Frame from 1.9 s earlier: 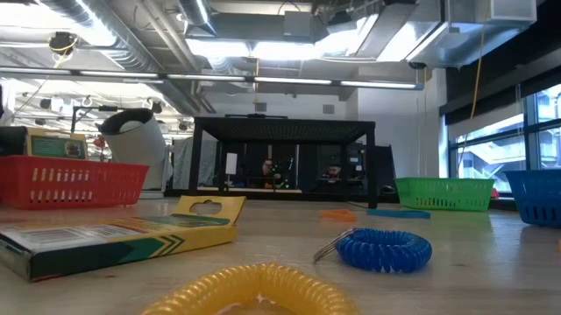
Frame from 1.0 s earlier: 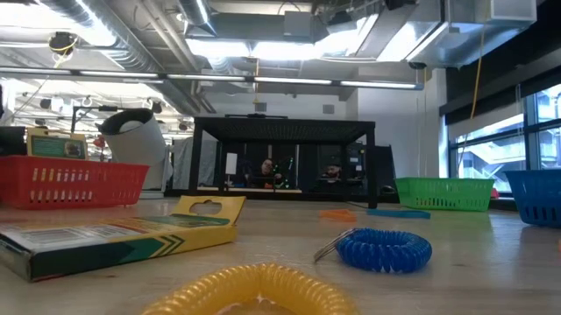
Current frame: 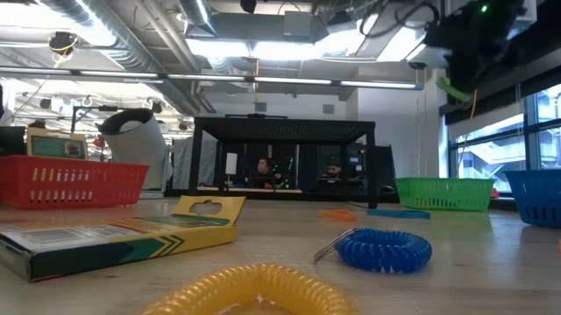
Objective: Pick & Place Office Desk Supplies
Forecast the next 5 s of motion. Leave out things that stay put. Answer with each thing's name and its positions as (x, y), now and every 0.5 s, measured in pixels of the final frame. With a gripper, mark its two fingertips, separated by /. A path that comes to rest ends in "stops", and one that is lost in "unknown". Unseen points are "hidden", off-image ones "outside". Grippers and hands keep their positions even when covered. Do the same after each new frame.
green coil keychain: (453, 89) (442, 118) (434, 144) (429, 164) hidden hidden hidden hidden hidden hidden hidden
robot's left gripper: outside outside outside outside (314, 7)/outside (289, 63)/(305, 52) (65, 121)/(67, 102) outside outside outside outside
robot's right gripper: (452, 105)/(454, 105) (445, 132)/(447, 132) (435, 156)/(437, 156) (428, 176)/(431, 177) (422, 176)/(437, 179) (402, 149)/(420, 154) (403, 118)/(418, 120) stops

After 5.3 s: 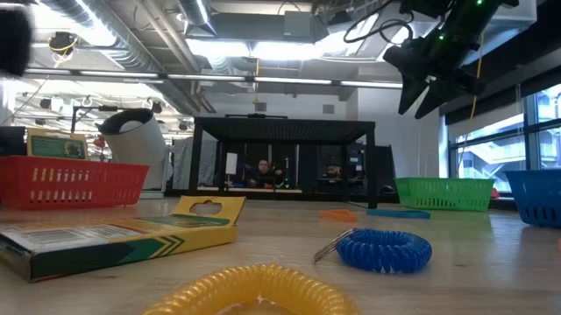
blue coil keychain: hidden hidden (292, 9) (299, 3) hidden (292, 3) (293, 6) (305, 19) (348, 59) (394, 109) (431, 152)
robot's left gripper: outside (164, 77)/(164, 76) (280, 5)/(280, 4) outside outside outside outside outside (286, 12)/outside (275, 27)/(287, 5) (274, 32)/(286, 12)
robot's right gripper: (400, 115)/(415, 119) (381, 99)/(396, 107) (352, 46)/(360, 61) outside outside/(308, 12) (288, 3)/(294, 29) (290, 7)/(290, 10) (294, 20)/(294, 22) (354, 46)/(355, 47) (410, 101)/(412, 102) (428, 152)/(430, 151)

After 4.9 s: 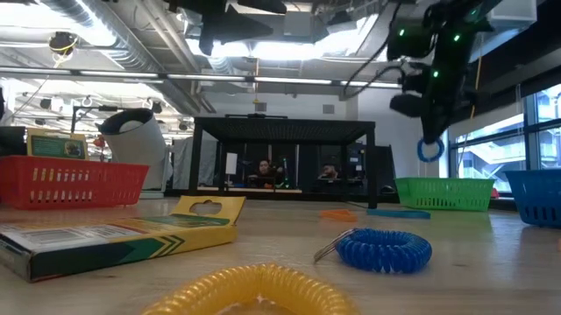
blue coil keychain: (430, 149) (432, 163) (434, 178) hidden hidden hidden hidden hidden hidden hidden hidden
robot's left gripper: (274, 32)/(286, 12) (272, 43)/(284, 23) (272, 43)/(284, 23) (272, 43)/(284, 23) (265, 70)/(274, 50) (247, 80)/(255, 61) (244, 75)/(252, 52) (240, 68)/(248, 42) (239, 70)/(247, 45) stops
robot's right gripper: (427, 144)/(428, 144) (432, 172)/(433, 172) (428, 175)/(438, 171) (441, 154)/(457, 150) (418, 106)/(430, 112) (396, 99)/(404, 108) (392, 172)/(405, 179) (383, 217)/(398, 216) (388, 222)/(400, 221) (396, 218)/(397, 218) (377, 138)/(377, 138)

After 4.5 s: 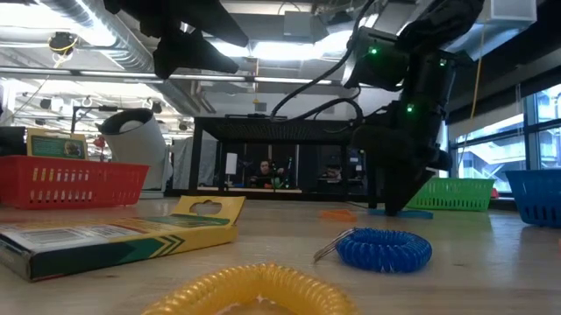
blue rubber wristband: (401, 214) hidden hidden hidden (543, 66) hidden hidden hidden hidden hidden hidden
yellow and green crayon box: (119, 238) (119, 238) (119, 238) (119, 238) (119, 238) (119, 238) (119, 238) (119, 238) (119, 238) (119, 238) (148, 208)
robot's left gripper: (239, 71)/(247, 47) (239, 71)/(248, 49) (238, 74)/(251, 62) (241, 79)/(254, 67) (241, 81)/(255, 71) (242, 83)/(256, 71) (244, 85)/(257, 70) (236, 78)/(240, 51) (215, 116)/(195, 100) (230, 198)/(208, 191) (204, 218)/(200, 217)
robot's right gripper: (396, 218)/(397, 218) (377, 138)/(377, 138) outside outside outside outside outside outside outside stops

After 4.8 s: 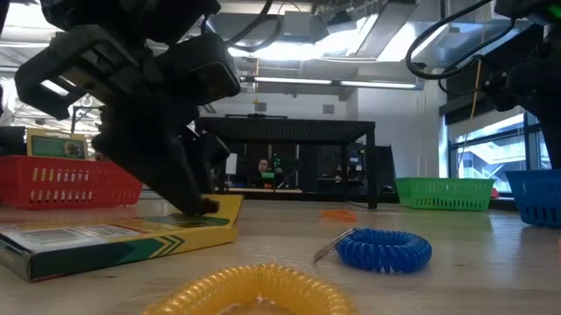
yellow and green crayon box: (119, 238) (192, 164) (265, 90) (299, 41) (308, 9) (201, 50) (118, 107) (79, 126) (65, 135) (67, 142) (67, 168)
robot's left gripper: (212, 220)/(196, 215) (205, 208)/(204, 208) (258, 74)/(258, 74) outside outside (199, 15)/(199, 15) (111, 95)/(111, 95) (96, 102)/(97, 102) (83, 106)/(83, 106) (90, 107)/(91, 107) (88, 115)/(92, 116)
robot's right gripper: outside outside (504, 119)/(521, 135) (421, 64)/(441, 85) (410, 55)/(430, 78) (412, 56)/(431, 79) (410, 67)/(430, 87) (410, 78)/(430, 96) stops

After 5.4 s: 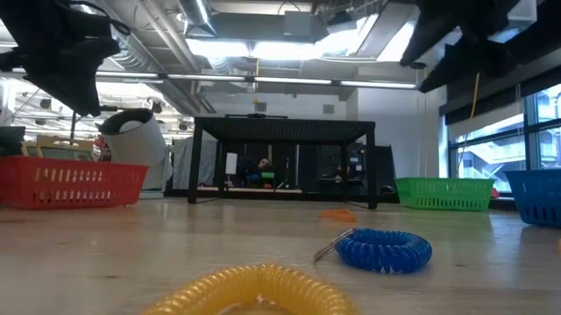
orange rubber wristband: (338, 215) (338, 215) (338, 215) (338, 215) (339, 216) (341, 152) hidden hidden hidden (484, 77) hidden
robot's left gripper: (88, 115)/(97, 116) (105, 117)/(116, 114) (138, 103)/(148, 95) (144, 99)/(153, 90) (144, 99)/(153, 91) (143, 99)/(153, 91) (150, 95)/(160, 86) (155, 90)/(165, 82) (156, 89)/(165, 82) (160, 87)/(169, 80) (164, 91)/(173, 85)
robot's right gripper: (404, 66)/(423, 91) (362, 130)/(389, 150) (337, 194)/(364, 201) (337, 222)/(353, 219) (345, 226)/(346, 226) (331, 152)/(331, 153) outside outside (394, 40)/(394, 41) (490, 103)/(490, 103) outside

